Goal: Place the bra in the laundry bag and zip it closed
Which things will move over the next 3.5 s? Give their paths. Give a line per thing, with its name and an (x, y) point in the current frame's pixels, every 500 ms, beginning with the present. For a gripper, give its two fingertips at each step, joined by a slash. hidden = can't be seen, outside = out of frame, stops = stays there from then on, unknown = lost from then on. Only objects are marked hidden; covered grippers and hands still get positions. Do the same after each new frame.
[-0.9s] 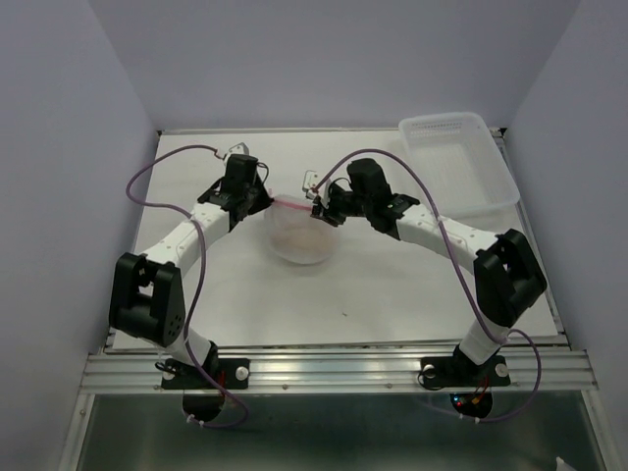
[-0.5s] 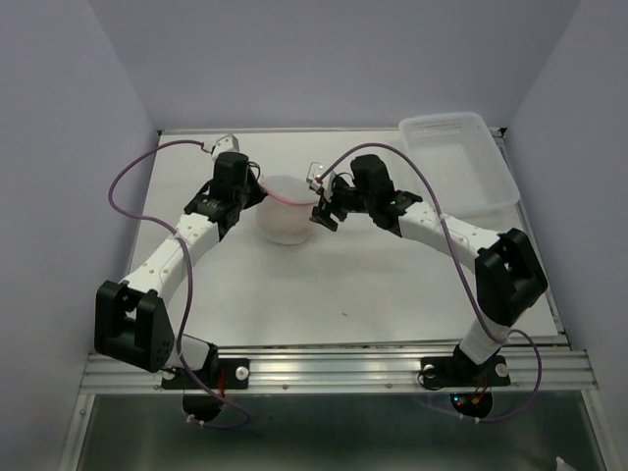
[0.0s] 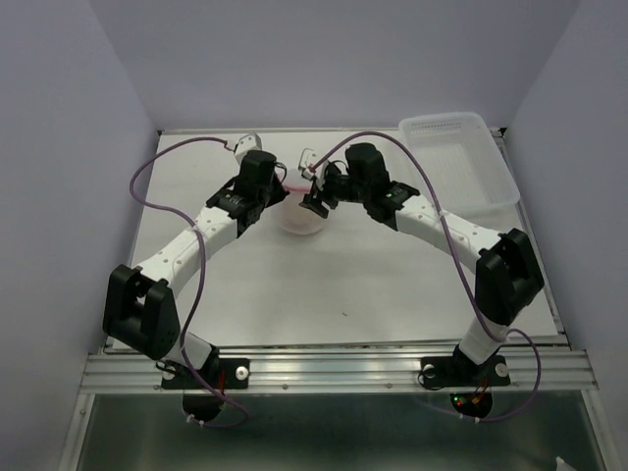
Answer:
robot's left gripper: (281, 188)/(281, 188) (285, 190)/(285, 190) (279, 190)/(279, 190) (277, 192)/(277, 192) (274, 201)/(274, 201) (270, 214)/(295, 214) (252, 183)/(285, 180) (191, 182)/(219, 165)
robot's right gripper: (298, 204)/(306, 179) (297, 198)/(299, 190) (302, 195)/(302, 195) (302, 196)/(302, 195) (304, 211)/(312, 184) (315, 188)/(339, 164) (391, 153)/(424, 158) (428, 168)/(460, 183)

